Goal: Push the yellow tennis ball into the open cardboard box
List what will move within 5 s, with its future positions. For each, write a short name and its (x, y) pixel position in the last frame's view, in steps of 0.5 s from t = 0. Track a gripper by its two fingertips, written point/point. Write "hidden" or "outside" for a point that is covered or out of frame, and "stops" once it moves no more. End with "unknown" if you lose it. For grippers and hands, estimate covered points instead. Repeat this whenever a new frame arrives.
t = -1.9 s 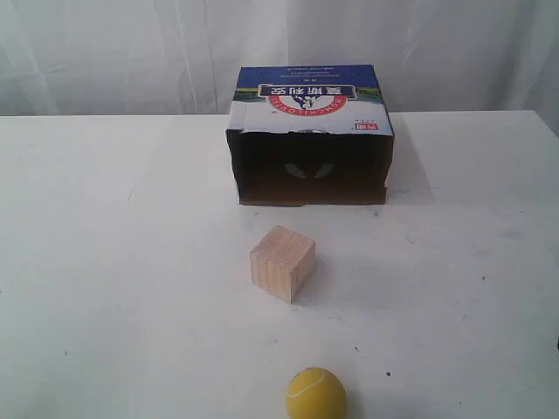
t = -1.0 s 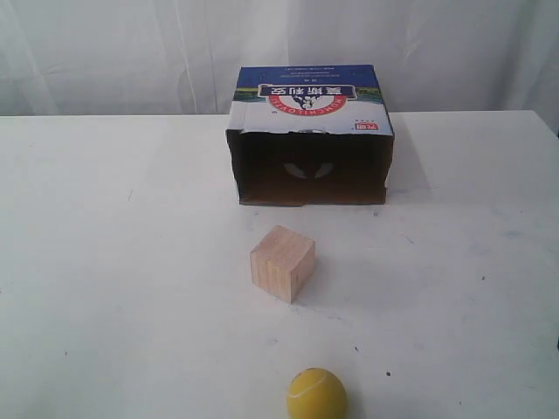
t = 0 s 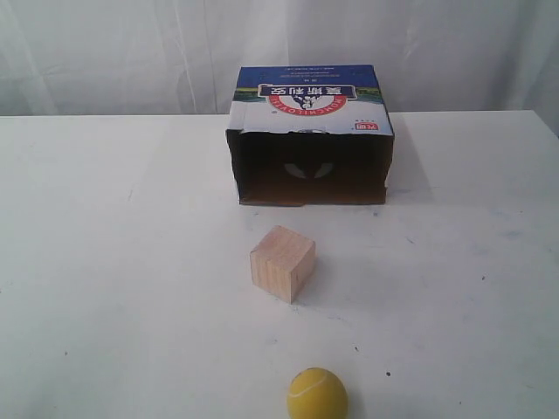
yellow tennis ball: (317, 395) (317, 395) (317, 395) (321, 396) (331, 394) (350, 387) (363, 384) (353, 387) (365, 370) (385, 352) (395, 333)
robot's right gripper: outside (425, 232)/(425, 232) (301, 365)/(301, 365) (295, 395)/(295, 395) (341, 381)/(341, 381) (383, 304)/(383, 304) (362, 339)/(362, 339) (367, 377)/(367, 377) (397, 327)/(397, 327) (378, 307)/(378, 307) (402, 323)/(402, 323)

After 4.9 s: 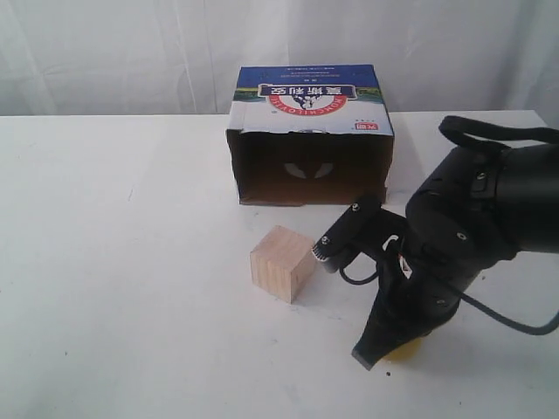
yellow tennis ball: (397, 336) (388, 322) (378, 300) (370, 280) (368, 270) (366, 262) (359, 258) (330, 198) (299, 137) (272, 149) (285, 168)
robot's right gripper: (402, 330)/(402, 330) (386, 300)/(386, 300) (372, 268)/(372, 268) (362, 275)/(362, 275) (357, 251)/(357, 251) (371, 186)/(371, 186) (380, 274)/(380, 274) (342, 141)/(342, 141) (353, 192)/(353, 192) (399, 259)/(399, 259) (460, 270)/(460, 270)

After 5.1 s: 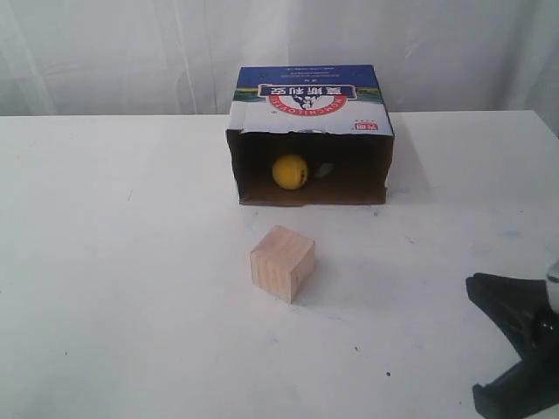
yellow tennis ball: (290, 171) (298, 175) (284, 167) (268, 164) (294, 168) (284, 174) (279, 161) (275, 150) hidden hidden hidden
robot's right gripper: (473, 285)/(473, 285) (511, 318)/(511, 318) (535, 318)/(535, 318) (535, 349)/(535, 349) (553, 335)/(553, 335) stops

